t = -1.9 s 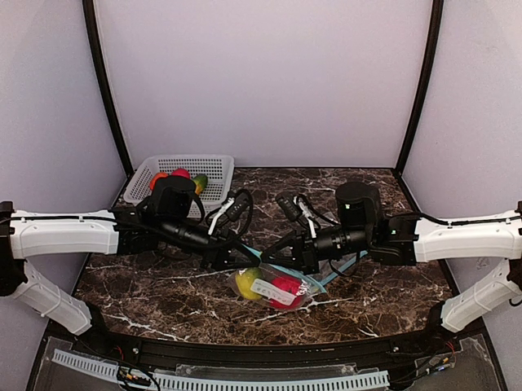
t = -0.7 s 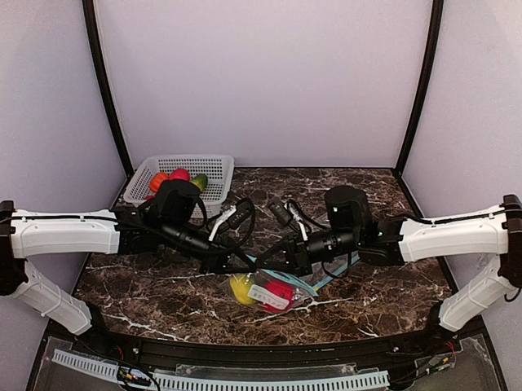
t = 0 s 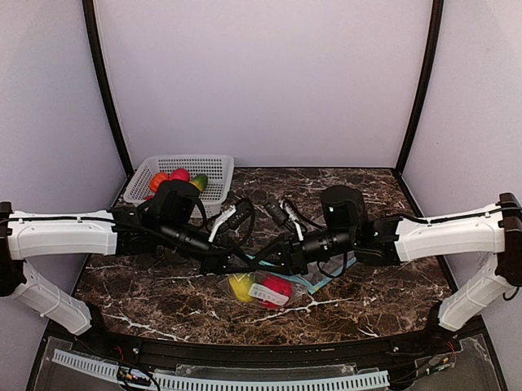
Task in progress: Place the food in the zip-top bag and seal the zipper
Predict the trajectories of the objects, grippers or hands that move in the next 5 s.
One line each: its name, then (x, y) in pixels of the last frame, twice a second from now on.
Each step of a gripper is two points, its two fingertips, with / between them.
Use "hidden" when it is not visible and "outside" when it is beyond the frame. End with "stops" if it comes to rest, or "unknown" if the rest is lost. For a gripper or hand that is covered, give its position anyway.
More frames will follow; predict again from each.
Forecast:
zip-top bag with yellow and red fruit: (267, 285) (269, 281) (272, 279) (272, 279) (271, 281) (270, 284) (270, 284) (272, 282) (277, 279) (284, 278) (322, 252)
left gripper: (255, 266)/(254, 270) (256, 261)/(254, 264) (258, 262)/(256, 265) (259, 263)/(258, 266) (258, 260)/(256, 264) (257, 257)/(254, 261) (257, 258)/(255, 262) (256, 258)/(254, 261) (250, 253)/(247, 257) (243, 250)/(241, 254) (218, 231)/(216, 235)
right gripper: (252, 261)/(254, 267) (258, 261)/(260, 266) (261, 261)/(262, 266) (261, 261)/(263, 266) (260, 264)/(262, 268) (259, 268)/(260, 272) (259, 268)/(260, 272) (259, 266)/(261, 270) (262, 262)/(264, 267) (268, 263)/(270, 267) (312, 236)/(313, 240)

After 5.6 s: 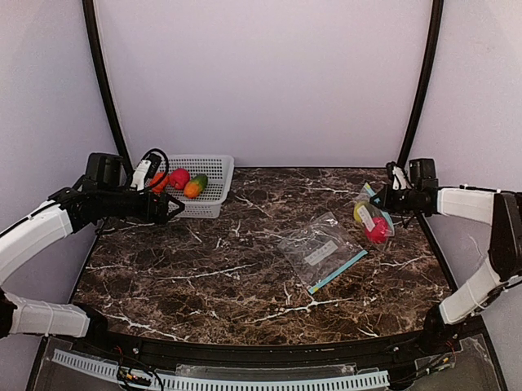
empty clear zip-top bag: (321, 252) (321, 252) (321, 252) (321, 252) (321, 250) (314, 238) (307, 211) (302, 204) (302, 203) (299, 204) (291, 213)
left gripper: (184, 205)/(183, 209) (186, 207)/(184, 211) (188, 209)/(186, 213) (190, 211)/(189, 215) (194, 215)/(192, 218) (206, 227)/(204, 230) (237, 251)/(236, 255) (249, 219)/(245, 223) (261, 216)/(257, 223) (267, 218)/(264, 225) (263, 226)/(261, 231)
right gripper: (371, 199)/(373, 203) (385, 181)/(386, 187) (383, 180)/(385, 187) (356, 206)/(358, 211) (333, 227)/(335, 232) (334, 214)/(335, 218) (334, 186)/(335, 189) (334, 176)/(336, 179) (333, 174)/(335, 177) (330, 179)/(332, 183) (325, 194)/(328, 199)

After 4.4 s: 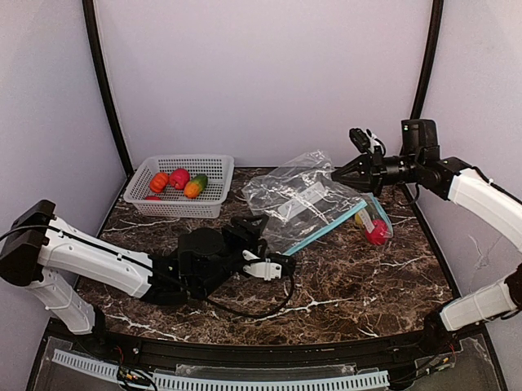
empty clear zip-top bag: (301, 202) (293, 211) (273, 247) (261, 276) (260, 280) (258, 280) (255, 279) (252, 278) (245, 279) (242, 275) (240, 270)
left gripper: (268, 216)/(264, 223) (264, 224)/(262, 229) (253, 233)/(251, 237) (247, 245)/(245, 248) (247, 249)/(245, 253) (248, 247)/(246, 253) (252, 243)/(250, 254) (255, 239)/(254, 254) (255, 243)/(254, 248) (251, 236)/(249, 240) (245, 228)/(244, 232)
right gripper: (331, 175)/(333, 178) (327, 190)/(329, 195) (327, 193)/(329, 199) (307, 214)/(306, 222) (283, 239)/(281, 247) (272, 248)/(272, 255) (266, 250)/(266, 255) (260, 251)/(261, 255) (259, 251)/(260, 255) (256, 250)/(257, 254) (254, 249)/(255, 253)

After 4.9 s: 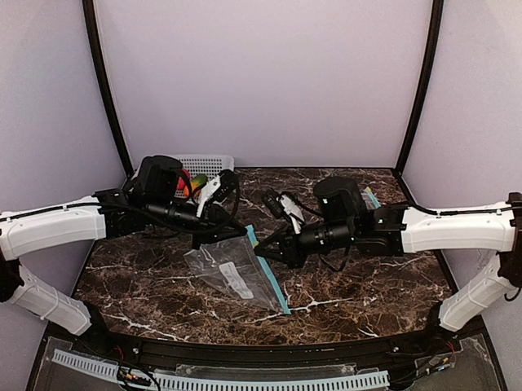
empty clear zip-top bag: (241, 271) (237, 266) (234, 262) (228, 256) (223, 252) (219, 250) (217, 249) (225, 252) (243, 276) stops
left gripper: (247, 231)/(245, 234) (240, 222)/(239, 226) (233, 214)/(232, 218) (226, 210)/(225, 213) (221, 205)/(219, 209) (218, 202)/(216, 206) (216, 200)/(215, 204) (228, 210)/(226, 214) (248, 239)/(246, 243) stops
right gripper: (254, 248)/(255, 253) (254, 249)/(255, 253) (254, 250)/(254, 254) (254, 253)/(255, 257) (258, 265)/(260, 269) (263, 278)/(265, 282) (267, 286)/(269, 290) (277, 292)/(276, 299) (281, 261)/(283, 266) (271, 263)/(273, 268) (269, 264)/(270, 269)

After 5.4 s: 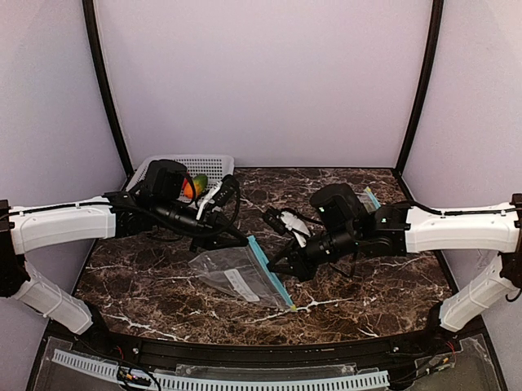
empty clear zip-top bag: (243, 275) (273, 252) (302, 234) (300, 250) (294, 253) (291, 253) (287, 251) (280, 245) (277, 245) (275, 244) (272, 244)
left gripper: (249, 241)/(247, 244) (235, 209)/(240, 226) (231, 196)/(240, 211) (257, 224)/(257, 229) (272, 238)/(271, 242) (278, 245)/(276, 248) (270, 244)/(268, 248) (258, 241)/(255, 245) (259, 238)/(257, 242) (260, 234)/(258, 238) (258, 226)/(256, 231)
right gripper: (268, 265)/(269, 269) (292, 241)/(294, 245) (310, 222)/(311, 226) (291, 231)/(292, 235) (281, 233)/(283, 236) (277, 234)/(279, 237) (277, 234)/(279, 237) (278, 231)/(280, 235) (277, 230)/(279, 233) stops

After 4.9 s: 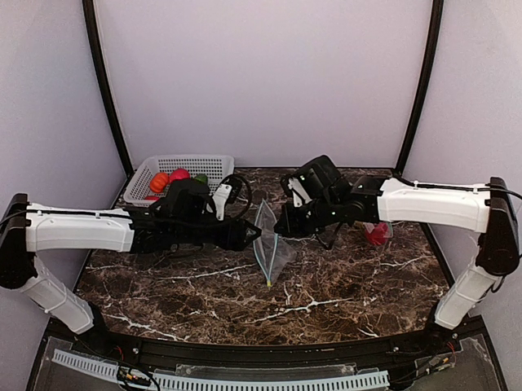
green and orange mango: (196, 186) (196, 186) (196, 186) (196, 186) (196, 186) (196, 185) (194, 181) (188, 170) (197, 179) (218, 203) (239, 227)
left gripper: (261, 231)/(259, 235) (237, 210)/(235, 215) (210, 189)/(209, 194) (195, 180)/(193, 187) (198, 187)/(194, 195) (199, 190)/(192, 198) (196, 187)/(189, 194) (188, 179)/(182, 187) (195, 188)/(190, 196) (213, 212)/(208, 220) (231, 236)/(226, 244)

